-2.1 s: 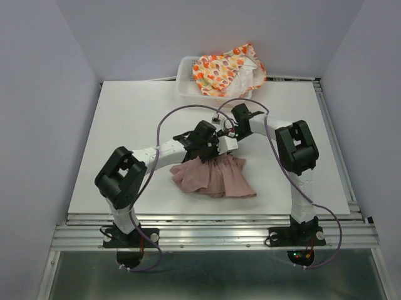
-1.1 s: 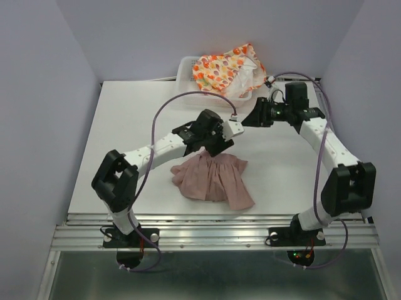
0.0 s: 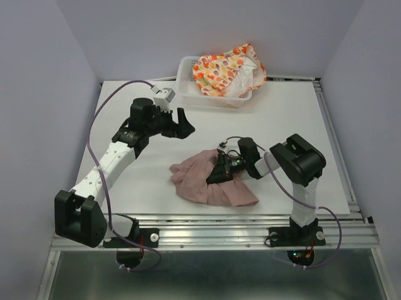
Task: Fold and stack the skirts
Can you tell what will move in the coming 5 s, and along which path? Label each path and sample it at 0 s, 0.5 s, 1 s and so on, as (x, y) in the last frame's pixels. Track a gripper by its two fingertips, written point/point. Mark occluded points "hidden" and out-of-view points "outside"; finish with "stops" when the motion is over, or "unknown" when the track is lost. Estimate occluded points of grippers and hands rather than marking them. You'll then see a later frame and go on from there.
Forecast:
pink pleated skirt: (210, 179) (203, 161) (204, 161) (206, 163) (182, 143) (149, 118) (148, 112) (145, 112) (145, 112) (146, 110) (146, 102)
robot's left gripper: (178, 125)/(194, 128) (166, 129)/(185, 130) (185, 139)/(203, 144) (203, 144)/(217, 150) (172, 131)/(185, 133) (136, 105)/(150, 109) (133, 91)/(148, 100) (113, 46)/(135, 56) (130, 114)/(150, 115) (135, 133)/(153, 133) (133, 116)/(150, 115)
robot's right gripper: (206, 180)/(207, 182) (197, 157)/(199, 160) (227, 107)/(230, 110) (239, 114)/(243, 118) (241, 114)/(247, 118) (241, 117)/(247, 121) (241, 118)/(248, 123) (243, 113)/(250, 117) (246, 116)/(256, 118) (251, 117)/(265, 118) (252, 110)/(267, 112)

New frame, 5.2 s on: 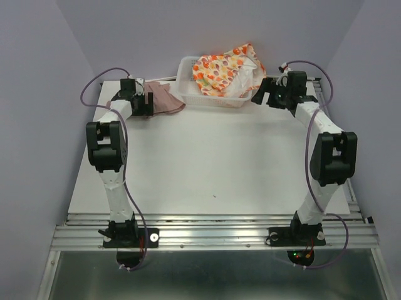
orange floral skirt: (229, 73) (228, 72) (228, 72) (228, 73) (229, 73) (229, 73) (229, 73) (229, 73) (228, 70) (224, 67) (214, 63)
robot's left gripper: (136, 114)/(153, 114) (151, 112)/(166, 114) (154, 118)/(169, 119) (154, 119)/(169, 120) (154, 118)/(168, 119) (153, 116)/(168, 118) (154, 118)/(168, 119) (154, 120)/(169, 120) (154, 121)/(168, 122) (153, 121)/(168, 123) (150, 117)/(165, 119)
robot's right gripper: (252, 99)/(268, 102) (254, 77)/(269, 78) (257, 73)/(268, 74) (263, 70)/(264, 70) (266, 60)/(266, 60) (270, 54)/(280, 60) (269, 71)/(274, 79) (264, 80)/(266, 84) (263, 63)/(263, 63) (252, 30)/(252, 30) outside

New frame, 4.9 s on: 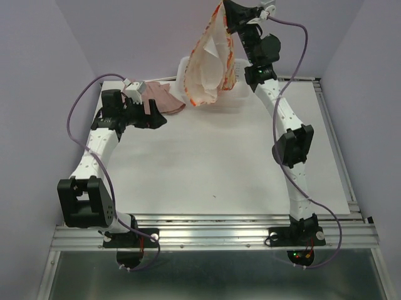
orange floral skirt: (211, 61) (224, 67) (228, 146) (233, 164) (233, 165) (231, 165) (229, 164) (226, 164) (248, 145) (237, 167) (234, 175)
robot's left gripper: (151, 118)/(166, 120) (143, 111)/(160, 115) (143, 119)/(159, 127) (193, 120)/(202, 131) (190, 148)/(192, 150) (169, 166)/(174, 172) (176, 105)/(188, 116) (181, 108)/(192, 116) (167, 100)/(180, 109) (178, 131)/(183, 147) (187, 145)/(187, 161)
robot's right gripper: outside (259, 3)/(259, 3) (243, 180)/(245, 160) (265, 138)/(276, 133) (269, 165)/(279, 164) (270, 171)/(279, 171) (259, 163)/(266, 167) (267, 126)/(267, 126) (234, 143)/(234, 143) (252, 194)/(252, 194) (252, 188)/(252, 188)

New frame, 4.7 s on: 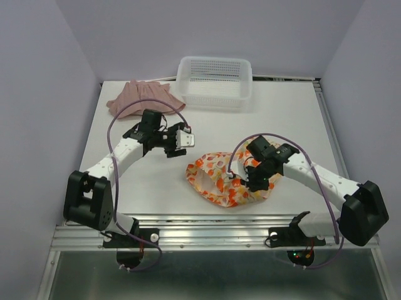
orange floral skirt: (233, 176) (234, 174) (233, 171) (229, 162) (223, 137) (219, 117) (218, 118) (217, 134) (218, 137) (219, 141) (224, 146)
robot's left gripper: (186, 136)/(186, 152) (186, 151)/(187, 165) (190, 153)/(194, 166) (183, 149)/(183, 149) (159, 78)/(159, 78) (167, 96)/(167, 96) (164, 61)/(164, 61) (144, 134)/(160, 152) (160, 132)/(166, 138) (179, 149)/(182, 151) (195, 172)/(196, 172)
robot's right gripper: (251, 191)/(251, 191) (253, 187)/(253, 187) (255, 184)/(255, 184) (262, 167)/(262, 167) (272, 92)/(272, 92) (273, 87)/(273, 87) (271, 53)/(271, 53) (279, 154)/(282, 130) (264, 135)/(271, 121) (256, 159)/(261, 154) (265, 168)/(269, 164)

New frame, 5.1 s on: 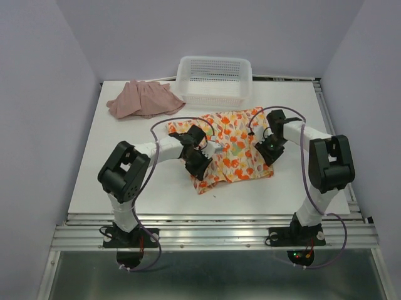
orange floral skirt: (227, 148) (236, 148) (236, 148) (236, 148) (235, 146) (233, 143) (232, 143) (232, 143) (232, 143) (227, 146) (216, 158)
robot's left gripper: (201, 178)/(202, 179) (202, 145)/(212, 162) (187, 156)/(191, 158) (189, 170)/(191, 171) (195, 165)/(200, 175) (170, 149)/(172, 164) (164, 139)/(168, 154) (171, 156)/(167, 170) (181, 163)/(179, 168) (176, 160)/(176, 160) (165, 163)/(165, 163)
robot's right gripper: (269, 165)/(272, 162) (275, 119)/(280, 114) (272, 151)/(277, 147) (273, 147)/(278, 143) (275, 144)/(281, 136) (248, 185)/(251, 176) (247, 196)/(250, 187) (247, 191)/(248, 189) (247, 189)/(247, 189) (244, 192)/(244, 192) (233, 200)/(233, 200)

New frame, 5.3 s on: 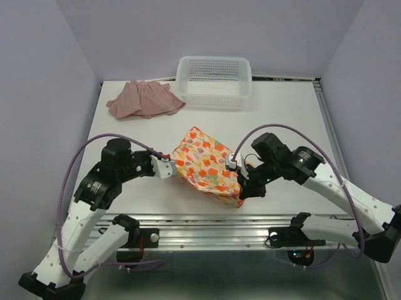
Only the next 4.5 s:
orange floral skirt: (208, 167) (208, 167) (210, 165) (211, 163) (211, 164) (212, 165) (212, 155) (212, 157) (213, 157) (215, 156)
robot's left gripper: (163, 154)/(163, 154) (177, 134)/(177, 134) (190, 125)/(190, 125) (180, 107)/(186, 116) (173, 147)/(174, 149) (177, 162)/(178, 162) (173, 146)/(175, 147) (168, 130)/(171, 132) (172, 158)/(174, 159) (179, 133)/(181, 134)
robot's right gripper: (239, 197)/(239, 197) (251, 179)/(251, 179) (256, 167)/(256, 167) (252, 165)/(256, 160) (252, 170)/(252, 170) (251, 179)/(251, 179) (251, 167)/(252, 167) (247, 155)/(252, 154) (246, 164)/(249, 164) (236, 179)/(239, 181)

